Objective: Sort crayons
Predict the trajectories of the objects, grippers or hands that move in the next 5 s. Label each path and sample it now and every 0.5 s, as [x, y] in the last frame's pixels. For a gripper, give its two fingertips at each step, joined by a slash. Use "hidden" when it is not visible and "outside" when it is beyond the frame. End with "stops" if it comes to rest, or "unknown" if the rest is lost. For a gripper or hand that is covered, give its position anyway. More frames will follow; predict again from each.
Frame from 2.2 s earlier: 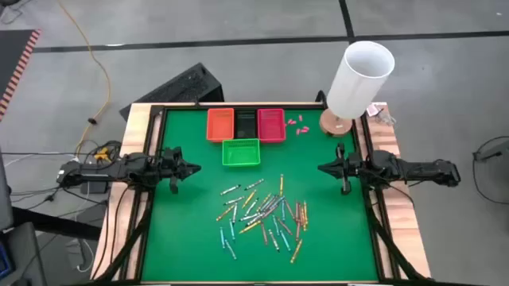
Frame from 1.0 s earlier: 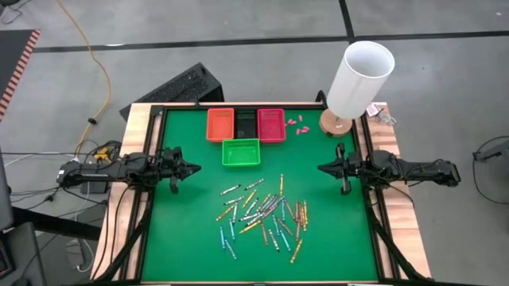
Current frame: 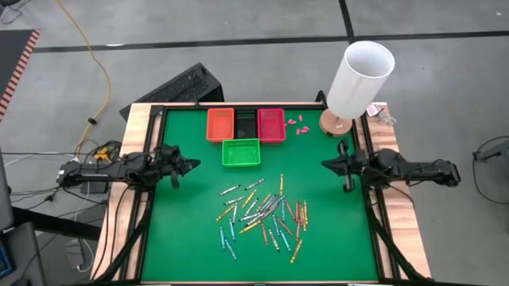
yellow crayon: [282, 184] [282, 184] [282, 184] [282, 184] [282, 184] [282, 184] hidden hidden [275, 139] [275, 126] [274, 127]
robot's left gripper: [200, 163]/[200, 163] [194, 148]/[194, 149] [195, 145]/[195, 150] [203, 142]/[205, 146] [198, 142]/[202, 145] [198, 143]/[201, 146] [198, 143]/[201, 146] [198, 143]/[201, 146] [196, 141]/[200, 143] [195, 139]/[199, 142] [194, 137]/[197, 139]
robot's right gripper: [318, 164]/[318, 164] [326, 148]/[326, 148] [322, 148]/[324, 141] [305, 160]/[308, 154] [288, 166]/[293, 163] [281, 182]/[286, 179] [281, 185]/[286, 182] [284, 183]/[285, 183] [277, 150]/[277, 150] [274, 123]/[275, 123] [272, 123]/[276, 121]

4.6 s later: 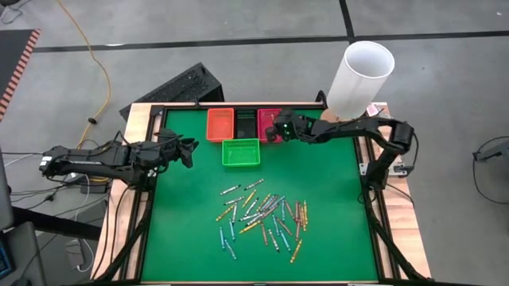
yellow crayon: [305, 213] [305, 213] [305, 213] [305, 213] [305, 213] [305, 213] [305, 213] [307, 213] [313, 214] [309, 207] [287, 164]
robot's right gripper: [275, 124]/[275, 124] [271, 122]/[276, 120] [299, 173]/[303, 170] [309, 202]/[314, 199] [306, 206]/[311, 203] [305, 206]/[310, 203] [304, 205]/[309, 202] [306, 205]/[311, 203] [310, 206]/[311, 205] [306, 198]/[306, 198] [282, 160]/[282, 160]

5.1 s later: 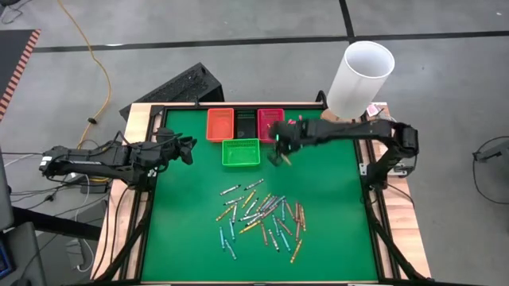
yellow crayon: [282, 156] [274, 122] [274, 126] [274, 130] [274, 130] [274, 130] [274, 130] [274, 130] [274, 130] [274, 130] hidden
robot's right gripper: [277, 147]/[277, 147] [270, 114]/[270, 114] [270, 119]/[271, 118] [265, 122]/[268, 118] [257, 173]/[255, 168] [253, 184]/[251, 179] [253, 187]/[251, 182] [255, 186]/[253, 182] [256, 183]/[256, 181] [256, 182]/[256, 181] [241, 167]/[241, 167]

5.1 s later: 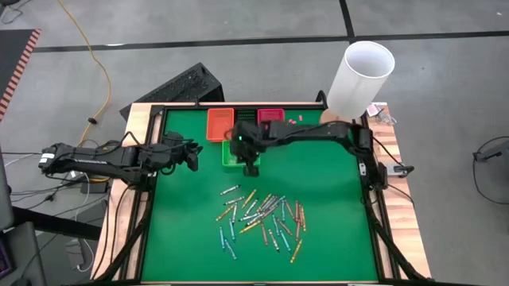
white crayon: hidden [246, 112] hidden hidden hidden hidden [247, 128] stops
robot's right gripper: [238, 160]/[238, 160] [246, 112]/[246, 112] [249, 101]/[249, 101] [254, 110]/[254, 110] [249, 114]/[249, 114] [248, 115]/[248, 115] [246, 117]/[248, 116] [242, 129]/[243, 126] [233, 179]/[232, 176] [230, 189]/[228, 186] [232, 193]/[231, 190]

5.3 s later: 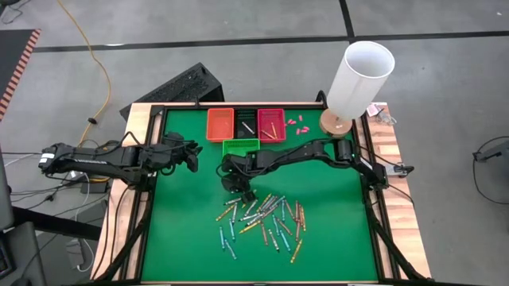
white crayon: [232, 189] [234, 189] [234, 188] [234, 188] [230, 184] [234, 142] [242, 114] [243, 113] [245, 121] stops
robot's right gripper: [230, 191]/[228, 188] [231, 185]/[230, 182] [234, 186]/[233, 183] [237, 187]/[235, 184] [231, 183]/[231, 183] [229, 145]/[229, 145] [247, 103]/[247, 103] [244, 113]/[244, 113] [244, 118]/[247, 115] [262, 144]/[263, 140] [286, 194]/[287, 190]

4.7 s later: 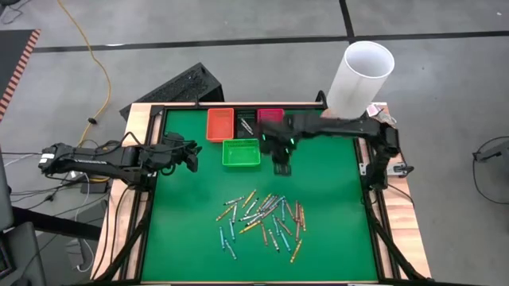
robot's right gripper: [275, 165]/[275, 160] [293, 198]/[295, 193] [305, 209]/[309, 206] [304, 208]/[308, 205] [305, 210]/[309, 207] [303, 215]/[308, 212] [301, 211]/[305, 209] stops

